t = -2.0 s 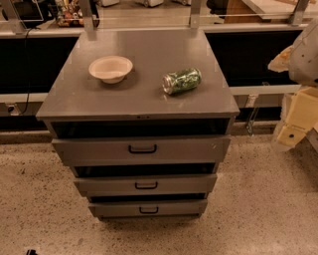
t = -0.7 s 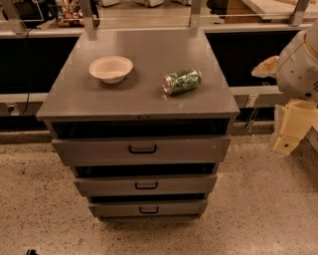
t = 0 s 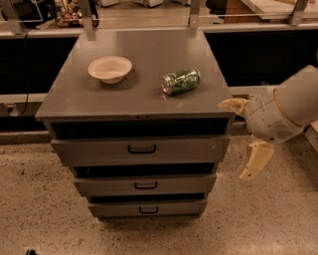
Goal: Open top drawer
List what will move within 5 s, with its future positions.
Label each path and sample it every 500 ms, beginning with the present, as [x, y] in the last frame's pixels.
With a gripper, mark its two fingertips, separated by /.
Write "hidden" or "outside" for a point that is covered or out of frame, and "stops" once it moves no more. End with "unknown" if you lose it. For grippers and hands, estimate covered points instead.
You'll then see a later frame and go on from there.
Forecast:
robot gripper: [219, 105]/[241, 179] [216, 104]/[235, 179] [194, 127]/[217, 196] [189, 127]/[211, 197] [186, 123]/[207, 194] [182, 119]/[203, 190] [182, 122]/[203, 190] [184, 126]/[203, 192] [187, 133]/[205, 194] [192, 131]/[208, 190] [197, 125]/[211, 180]

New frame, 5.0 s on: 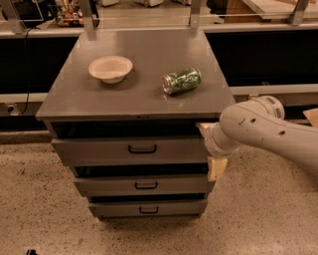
gray drawer with black handle: [142, 145] [142, 145] [142, 145] [141, 149] [141, 150] stops
robot gripper: [197, 125]/[211, 180] [199, 127]/[208, 174] [198, 132]/[203, 166] [197, 137]/[199, 162] [196, 139]/[198, 159] [196, 139]/[198, 160] [196, 139]/[198, 161] [194, 140]/[201, 175] [193, 141]/[200, 175] [192, 143]/[199, 175] [194, 149]/[201, 176]

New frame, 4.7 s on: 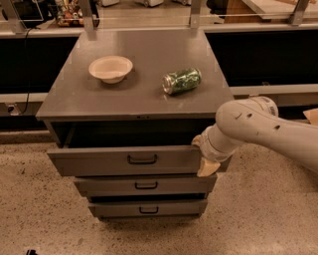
gray drawer with black handle: [141, 150] [141, 153] [141, 155] [141, 155] [141, 155] [141, 155] [141, 155] [141, 156] [140, 160] [140, 164] [140, 164]
robot gripper: [192, 143]/[199, 175] [196, 152]/[203, 176] [197, 156]/[203, 174] [196, 151]/[206, 177] [191, 132]/[218, 191] [191, 131]/[217, 189] [192, 138]/[214, 187] [193, 147]/[209, 186] [194, 159]/[206, 187] [195, 170]/[202, 188] [194, 168]/[206, 193]

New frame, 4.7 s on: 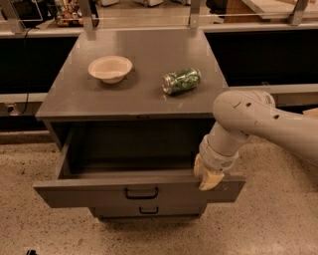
robot gripper: [196, 174]/[201, 189] [192, 166]/[208, 195] [189, 157]/[215, 200] [186, 151]/[219, 204] [176, 147]/[214, 198] [165, 142]/[199, 183] [167, 146]/[184, 168] [175, 151]/[181, 159] [180, 152]/[183, 155] [188, 155]/[191, 158] [196, 158]/[198, 161]

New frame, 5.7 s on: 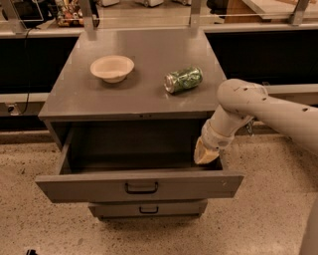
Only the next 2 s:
gray drawer with black handle: [141, 162] [140, 165] [140, 167] [140, 169] [140, 171]
robot gripper: [195, 160]/[197, 163] [196, 171]/[198, 174] [195, 176]/[198, 180] [194, 179]/[197, 182] [193, 181]/[196, 185]

